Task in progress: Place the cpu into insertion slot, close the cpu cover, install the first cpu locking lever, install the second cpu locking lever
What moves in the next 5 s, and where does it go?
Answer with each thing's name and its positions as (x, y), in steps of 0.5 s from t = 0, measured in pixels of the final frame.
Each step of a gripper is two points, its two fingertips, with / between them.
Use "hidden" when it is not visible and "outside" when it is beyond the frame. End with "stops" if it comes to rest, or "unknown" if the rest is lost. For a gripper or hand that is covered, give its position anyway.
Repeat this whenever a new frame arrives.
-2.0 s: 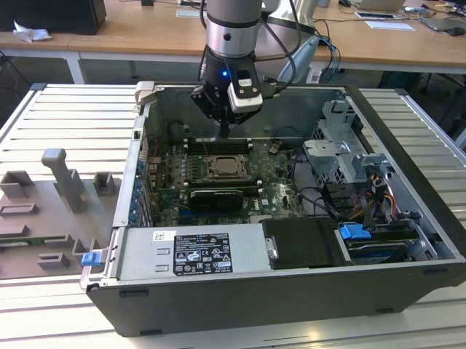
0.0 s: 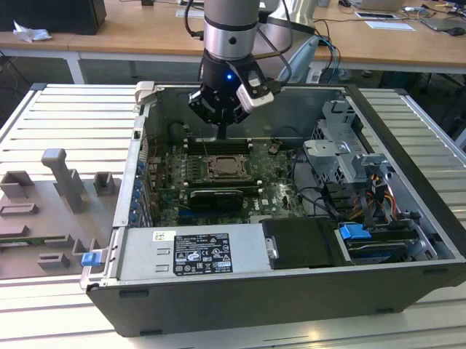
gripper: (221, 139)/(221, 139) (220, 139)/(219, 139) (220, 139)/(220, 139) (220, 139)/(220, 139) (220, 139)/(220, 139) (219, 140)/(218, 140) (208, 142)/(208, 142) (201, 142)/(201, 142) (196, 142)/(195, 142) stops

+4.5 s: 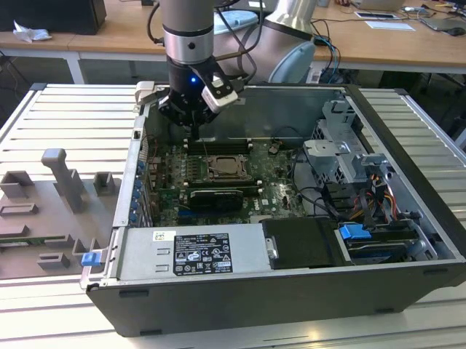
metal cpu locking lever: (205, 148) (205, 148) (205, 148) (205, 148) (205, 148) (207, 147) (208, 147) (210, 147) (214, 148) (217, 148) (220, 149)
gripper: (195, 139)/(195, 139) (195, 138)/(195, 139) (196, 139)/(195, 139) (197, 139)/(197, 139) (199, 139)/(198, 139) (200, 139)/(199, 139) (204, 139)/(203, 139) (207, 139)/(207, 139) (210, 140)/(210, 140) stops

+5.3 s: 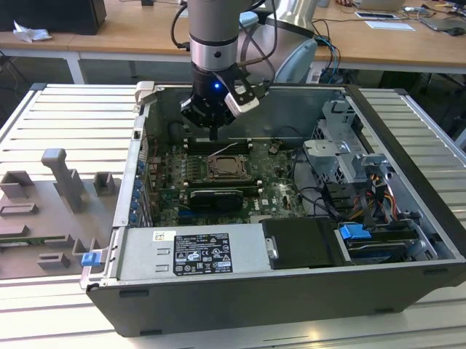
gripper: (213, 140)/(213, 140) (213, 140)/(213, 140) (213, 141)/(213, 141) (213, 141)/(213, 141) (213, 142)/(213, 142) (214, 142)/(213, 142) (217, 143)/(217, 143) (221, 144)/(220, 144) stops

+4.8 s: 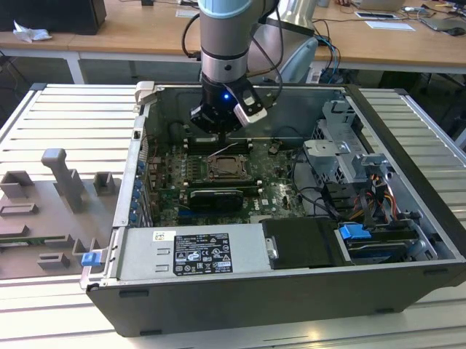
gripper: (221, 145)/(221, 145) (223, 145)/(223, 145) (225, 146)/(224, 146) (227, 147)/(227, 147) (230, 148)/(230, 148) (231, 148)/(230, 148) (231, 149)/(231, 149) (231, 149)/(231, 149) stops

